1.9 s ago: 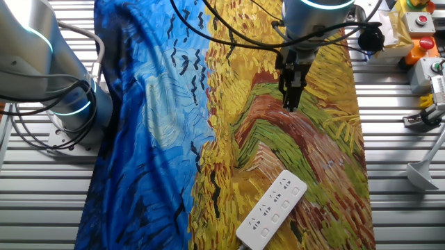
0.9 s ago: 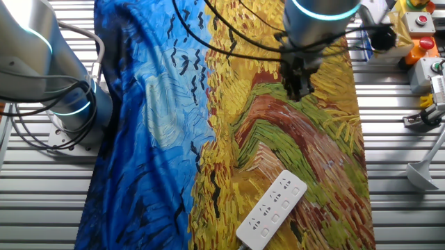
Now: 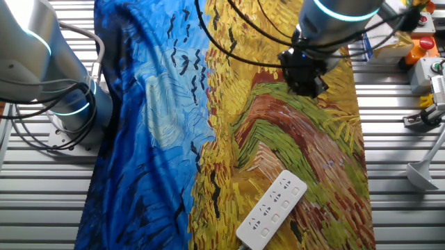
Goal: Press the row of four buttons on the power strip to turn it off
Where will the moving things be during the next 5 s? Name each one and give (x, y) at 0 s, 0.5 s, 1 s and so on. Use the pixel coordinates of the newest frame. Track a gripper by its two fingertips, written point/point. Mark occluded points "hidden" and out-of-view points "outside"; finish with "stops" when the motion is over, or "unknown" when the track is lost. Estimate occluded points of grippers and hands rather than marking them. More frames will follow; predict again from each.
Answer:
gripper: (292, 91)/(292, 91) (288, 106)/(288, 106) (286, 126)/(286, 126) (285, 136)/(285, 136) (285, 137)/(285, 137) (279, 164)/(282, 166) (261, 181)/(283, 194) (257, 174)/(288, 196) (245, 186)/(281, 210) (244, 197)/(279, 221) (243, 192)/(278, 216)

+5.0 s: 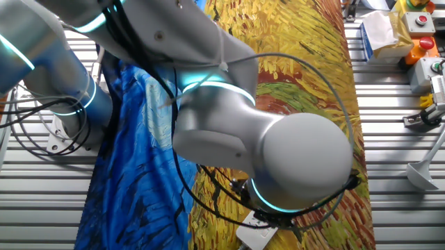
gripper: (243, 192)/(278, 216) (240, 198)/(274, 222) (236, 206)/(270, 230) (234, 206)/(268, 230) (233, 207)/(267, 230) (232, 209)/(265, 232) (232, 209)/(266, 232) (236, 203)/(271, 226) (245, 192)/(280, 216) stops

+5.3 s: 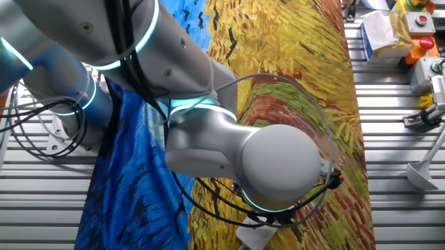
gripper: (245, 194)/(278, 217) (246, 195)/(279, 217) (251, 200)/(277, 218) (248, 198)/(281, 220) (249, 190)/(283, 213) (255, 183)/(288, 207) (254, 181)/(287, 205) (254, 182)/(287, 205) (256, 184)/(285, 203) (257, 184)/(285, 203) (257, 175)/(290, 198)

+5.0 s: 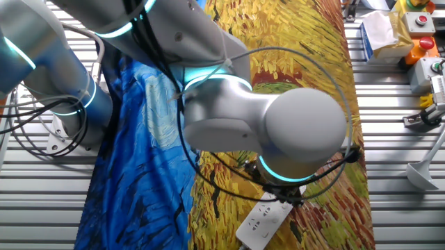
gripper: (257, 175)/(290, 198) (262, 167)/(294, 191) (263, 168)/(295, 191) (264, 167)/(296, 190) (268, 170)/(294, 188) (270, 169)/(295, 188) stops

